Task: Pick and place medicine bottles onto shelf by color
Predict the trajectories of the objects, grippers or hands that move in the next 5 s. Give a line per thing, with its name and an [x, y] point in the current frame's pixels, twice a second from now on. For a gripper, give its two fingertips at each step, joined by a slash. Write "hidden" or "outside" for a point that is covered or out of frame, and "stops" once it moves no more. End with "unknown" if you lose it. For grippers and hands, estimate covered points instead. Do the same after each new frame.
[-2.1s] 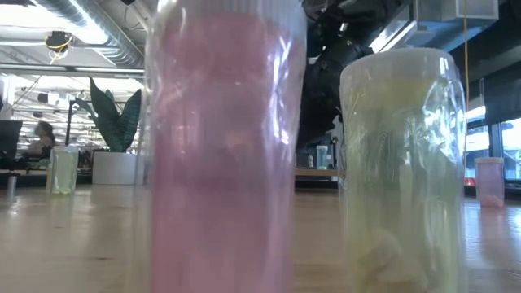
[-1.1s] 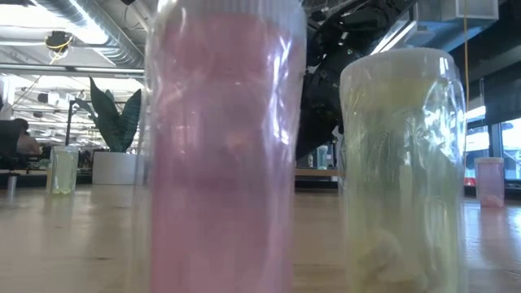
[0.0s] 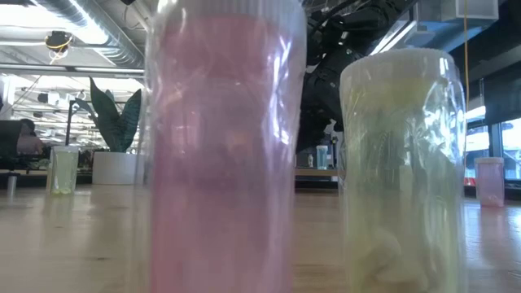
right gripper: [258, 169]/[269, 172] [252, 130]/[265, 133] [248, 116]/[260, 118] [247, 126]/[260, 129] [241, 142]/[253, 145] [238, 144]/[250, 146] [236, 142]/[248, 144] [234, 140]/[247, 142] [234, 142]/[247, 144] [234, 147]/[247, 150] [234, 150]/[247, 152]

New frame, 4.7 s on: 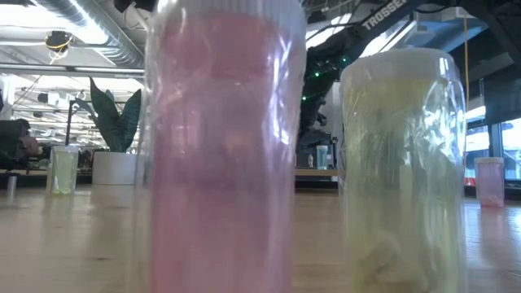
right gripper: [234, 150]/[247, 152] [234, 150]/[247, 152] [234, 150]/[248, 152] [232, 149]/[250, 153] [230, 149]/[252, 153] [230, 149]/[252, 153] [231, 148]/[252, 152] [234, 141]/[255, 145] [236, 111]/[258, 115] [227, 72]/[251, 76] [221, 61]/[246, 65]

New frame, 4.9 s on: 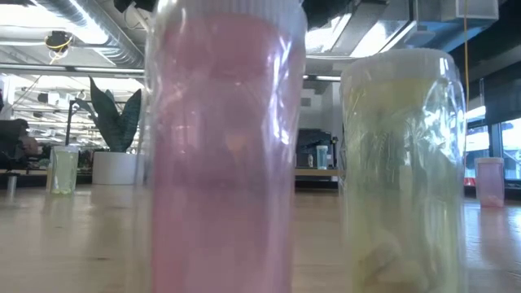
left gripper: outside outside outside [66, 46]/[72, 47] [65, 46]/[71, 48] [62, 46]/[71, 53] [49, 41]/[69, 59] [41, 46]/[68, 68] [55, 83]/[77, 98] [90, 117]/[111, 128] [62, 137]/[97, 134]

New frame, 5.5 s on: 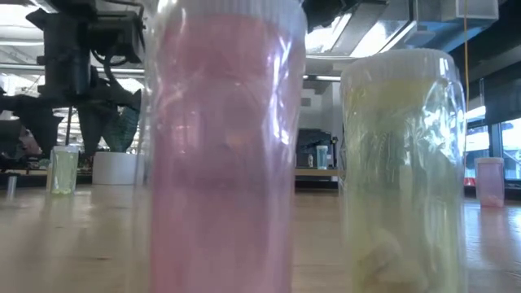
white medicine bottle: [59, 171] [59, 171] [59, 171] [58, 171] [58, 171] [59, 169] [97, 117] [142, 68] hidden hidden hidden
left gripper: [48, 157]/[90, 155] [47, 161]/[86, 160] [48, 162]/[83, 160] [50, 162]/[78, 160] [53, 162]/[73, 160] [55, 160]/[72, 158] [89, 109]/[108, 115] [134, 63]/[151, 59] [171, 82]/[187, 79] [196, 97]/[213, 94] [206, 104]/[223, 102]

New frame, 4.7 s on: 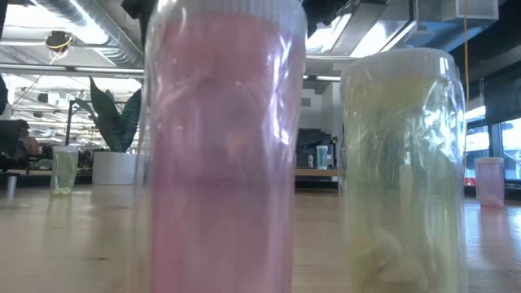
left gripper: [204, 102]/[220, 99] [208, 105]/[225, 103] [209, 106]/[225, 105] [209, 107]/[225, 105] [204, 112]/[220, 110] [190, 124]/[208, 121] [182, 133]/[201, 130] [176, 141]/[195, 138] [171, 152]/[193, 150] [167, 158]/[195, 156] [175, 145]/[204, 143]

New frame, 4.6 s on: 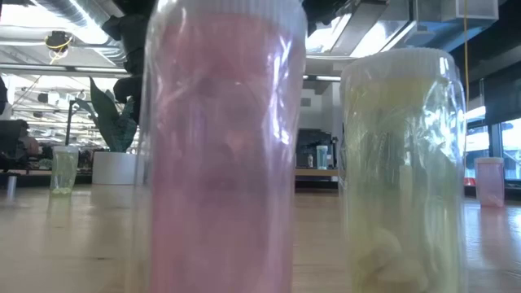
left gripper: [166, 160]/[195, 157] [177, 142]/[206, 139] [188, 124]/[217, 122] [199, 106]/[228, 104] [208, 107]/[235, 105] [217, 112]/[241, 111] [227, 131]/[249, 129] [230, 137]/[252, 135] [232, 139]/[254, 138] [235, 142]/[256, 140] [236, 142]/[256, 141]
right gripper: [221, 61]/[246, 65] [221, 61]/[246, 65] [221, 61]/[246, 65] [221, 61]/[246, 65] [232, 65]/[257, 69] [245, 69]/[269, 74] [251, 72]/[275, 76] stops

